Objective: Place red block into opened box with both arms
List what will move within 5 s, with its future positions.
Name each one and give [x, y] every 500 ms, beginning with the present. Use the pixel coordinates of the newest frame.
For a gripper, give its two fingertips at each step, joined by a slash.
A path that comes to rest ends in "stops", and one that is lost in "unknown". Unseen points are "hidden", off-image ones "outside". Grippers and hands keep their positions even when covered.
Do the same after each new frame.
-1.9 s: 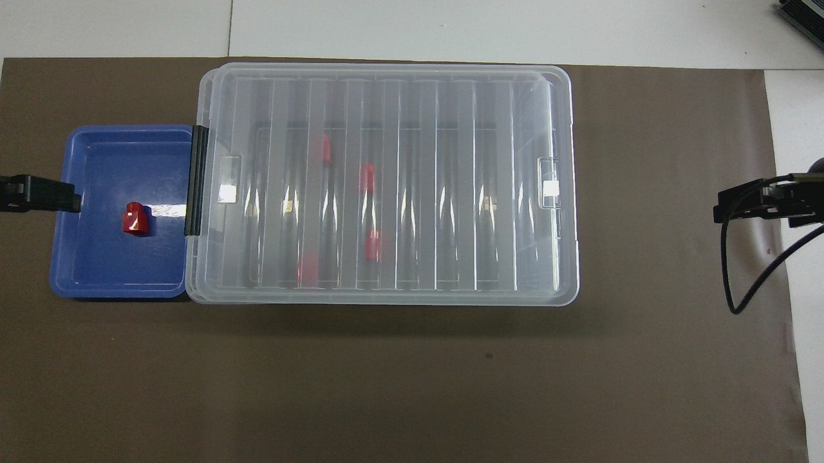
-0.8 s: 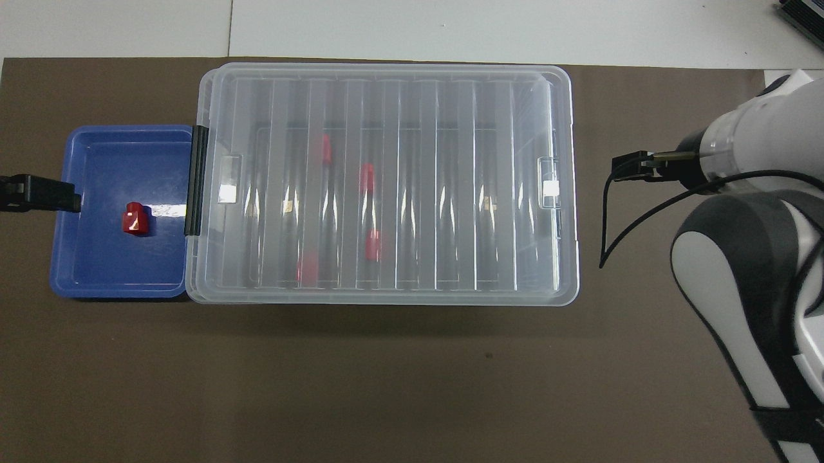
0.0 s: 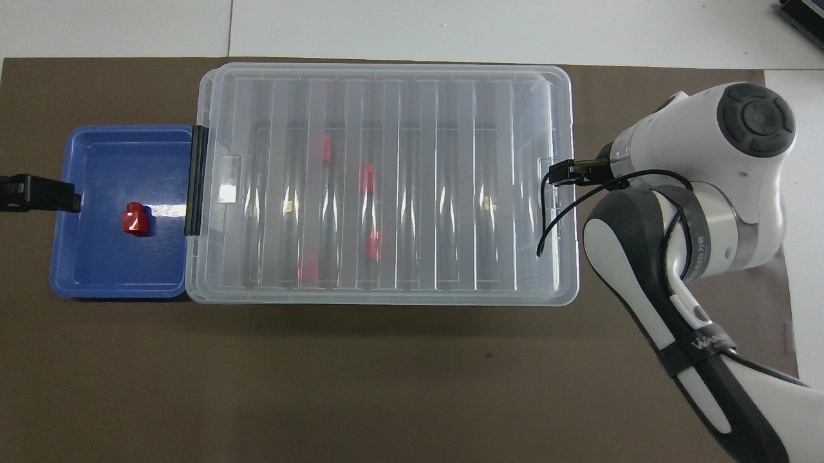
clear plastic box lid: [388, 184] [399, 183] [432, 184] [457, 184] [479, 184] [492, 184] [505, 185] [515, 185] stops
robot's left gripper: [71, 202]/outside [71, 202]/outside [71, 202]/outside [71, 201]/outside [71, 201]/outside [73, 195]/outside [65, 186]/outside [99, 200]/[38, 207] [111, 209]/[57, 218] [128, 213]/[77, 222] [146, 214]/[99, 222]
robot's right gripper: [611, 181]/[560, 180] [622, 180]/[570, 179] [657, 183]/[603, 181] [683, 186]/[627, 184] [707, 192]/[650, 189] [720, 196]/[662, 192] [738, 199]/[679, 196] [749, 200]/[688, 197] [756, 188]/[692, 182] [783, 206]/[715, 195] [786, 221]/[717, 211]

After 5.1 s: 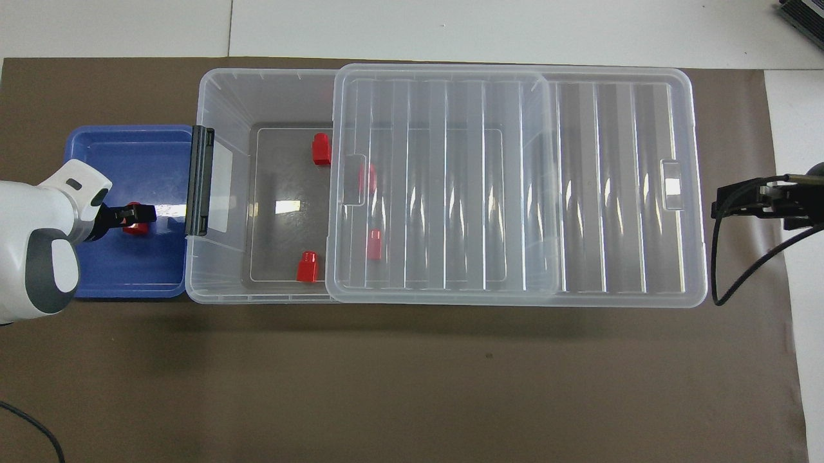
red block: [135, 219] [135, 219] [133, 218] [99, 205] [91, 199] [180, 185] [233, 191] [259, 205] [278, 217] [287, 213] [292, 211]
robot's left gripper: [147, 215]/[100, 223] [151, 219]/[110, 226] [140, 221]/[124, 224] [111, 206]/[92, 211] [108, 195]/[87, 203] [192, 178]/[174, 190] [238, 180]/[222, 192] [267, 203]/[251, 213] [283, 214]/[267, 221] [290, 211]/[274, 217] [297, 208]/[281, 213]

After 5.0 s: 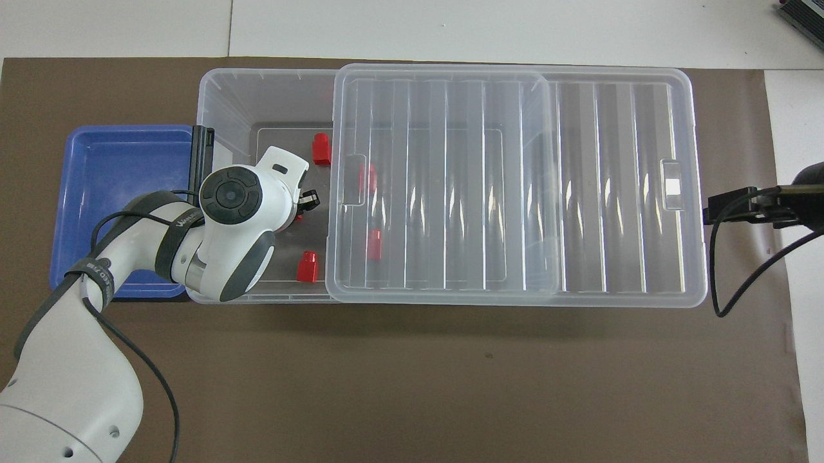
clear plastic box lid: [515, 185] [515, 185] [515, 185] [515, 185] [515, 185] [515, 185] [515, 185] [515, 185] [513, 185] [490, 184] [470, 184]
robot's left gripper: [297, 208]/[282, 213] [310, 207]/[273, 219] [311, 201]/[269, 217] [305, 195]/[262, 214] [281, 189]/[235, 213] [257, 177]/[209, 205] [185, 166]/[126, 193] [75, 186]/outside [79, 191]/[2, 201] [86, 198]/[13, 202] [91, 197]/[17, 200]
robot's right gripper: [774, 221]/[708, 217] [774, 221]/[708, 217] [774, 221]/[708, 217] [774, 221]/[707, 217] [760, 222]/[712, 220] [733, 224]/[733, 224] [751, 205]/[750, 205] [727, 175]/[727, 175] [698, 169]/[698, 169] [674, 165]/[673, 165] [644, 165]/[643, 165]

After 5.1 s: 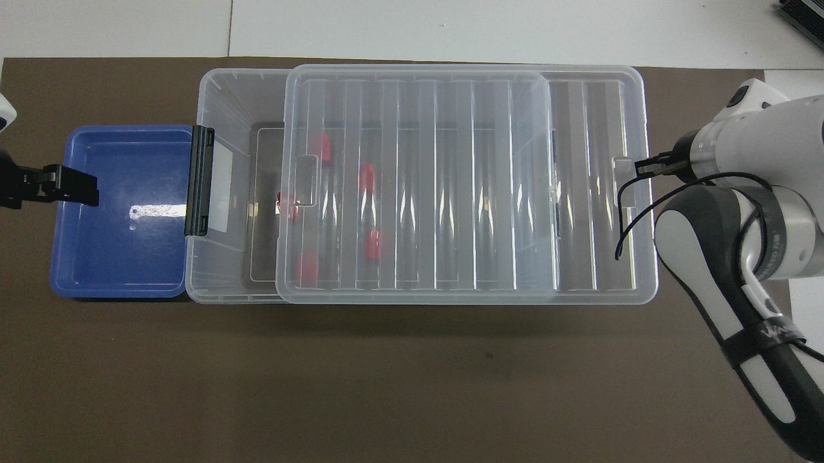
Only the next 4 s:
clear plastic box lid: [466, 184] [424, 184] [402, 184] [393, 184] stops
robot's right gripper: [639, 165]/[638, 166] [610, 168]/[610, 168] [586, 172]/[586, 172] [575, 173]/[574, 173] [589, 170]/[584, 171] [676, 173]/[624, 176] [781, 216]/[710, 210] [776, 223]/[706, 217] [770, 223]/[701, 217]

